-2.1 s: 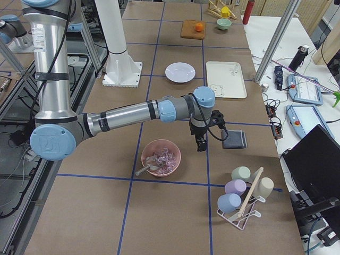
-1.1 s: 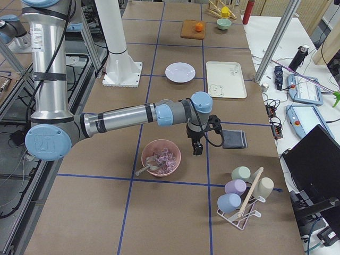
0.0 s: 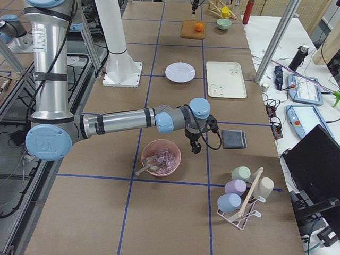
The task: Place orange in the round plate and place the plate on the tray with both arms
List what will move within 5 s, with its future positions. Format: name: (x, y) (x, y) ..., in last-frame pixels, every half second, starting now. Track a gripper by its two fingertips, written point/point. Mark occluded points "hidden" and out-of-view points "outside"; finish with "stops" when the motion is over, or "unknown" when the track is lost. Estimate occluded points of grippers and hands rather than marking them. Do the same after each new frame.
orange: (199, 27) (199, 27) (199, 27) (199, 27) (199, 27) (199, 27) (200, 27) (195, 36) (187, 50) (184, 62) (182, 67)
robot's left gripper: (196, 9)/(194, 14) (199, 18)/(197, 23) (199, 21)/(197, 26) (201, 23)/(199, 28) (201, 24)/(198, 30) (200, 25)/(198, 30) (202, 26)/(201, 30) (197, 32)/(197, 36) (186, 50)/(187, 55) (183, 62)/(184, 67) (181, 67)/(182, 73)
robot's right gripper: (187, 136)/(193, 151) (186, 134)/(193, 149) (186, 133)/(193, 147) (186, 133)/(193, 147) (186, 133)/(193, 147) (186, 132)/(193, 146) (186, 132)/(193, 146) (186, 132)/(194, 146) (187, 131)/(194, 145) stops

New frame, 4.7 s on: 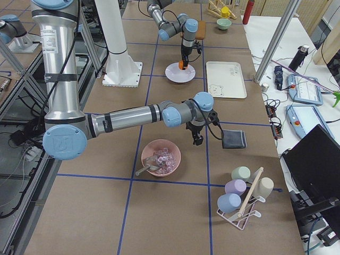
orange: (183, 65) (181, 68) (181, 70) (180, 71) (180, 72) (181, 72) (181, 73) hidden hidden hidden (182, 72)
robot's left gripper: (183, 64)/(183, 70) (181, 68)/(181, 73) (181, 69)/(181, 74) (180, 70)/(181, 75) (180, 70)/(181, 76) (181, 69)/(181, 76) (182, 65)/(183, 72) (187, 49)/(187, 55) (191, 39)/(191, 45) (193, 35)/(192, 40) (193, 35)/(193, 40)
robot's right gripper: (188, 129)/(195, 143) (188, 129)/(195, 143) (188, 129)/(194, 143) (187, 129)/(194, 143) (187, 129)/(194, 143) (188, 129)/(195, 143) (192, 122)/(198, 136) (191, 106)/(194, 119) (184, 83)/(183, 96) (180, 72)/(177, 84) (181, 71)/(177, 83)

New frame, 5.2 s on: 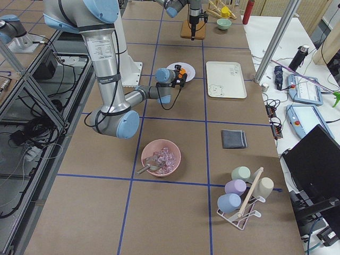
orange: (182, 72) (182, 72) (182, 72) (182, 72) (184, 70) (188, 68) (192, 65) (204, 63) (225, 68) (226, 71) (227, 73)
round white plate: (180, 73) (180, 73) (180, 73) (180, 73) (182, 71) (185, 69) (188, 66) (200, 64) (220, 67) (222, 70) (223, 73)
robot's right gripper: (180, 71)/(177, 83) (179, 71)/(175, 83) (178, 72)/(174, 83) (178, 74)/(174, 83) (177, 77)/(176, 80) (181, 73)/(181, 74) (185, 69)/(185, 70) (195, 67)/(195, 68) (213, 68)/(213, 69) (219, 72)/(218, 72) (215, 69)/(211, 74)

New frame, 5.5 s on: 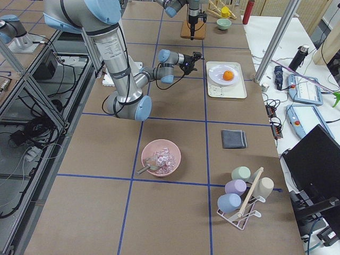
robot's left gripper: (192, 34)/(192, 40) (192, 34)/(192, 39) (196, 28)/(195, 33) (201, 15)/(198, 21) (203, 5)/(200, 10) outside/(200, 4) outside outside outside outside/(192, 1) outside/(191, 1)
robot's right gripper: (204, 60)/(197, 70) (198, 70)/(193, 83) (205, 90)/(205, 103) (209, 113)/(214, 126) (206, 138)/(214, 153) (193, 149)/(200, 165) (192, 148)/(199, 164) (194, 145)/(200, 162) (195, 142)/(201, 158) (194, 143)/(201, 158) (191, 148)/(198, 164)

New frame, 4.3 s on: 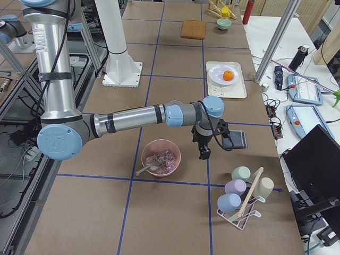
robot's right gripper: (195, 142)/(201, 158) (193, 145)/(201, 161) (187, 150)/(194, 167) (184, 153)/(190, 170) (184, 152)/(189, 169) (184, 151)/(189, 169) (185, 152)/(189, 169) (189, 151)/(191, 168) (190, 153)/(191, 170) stops

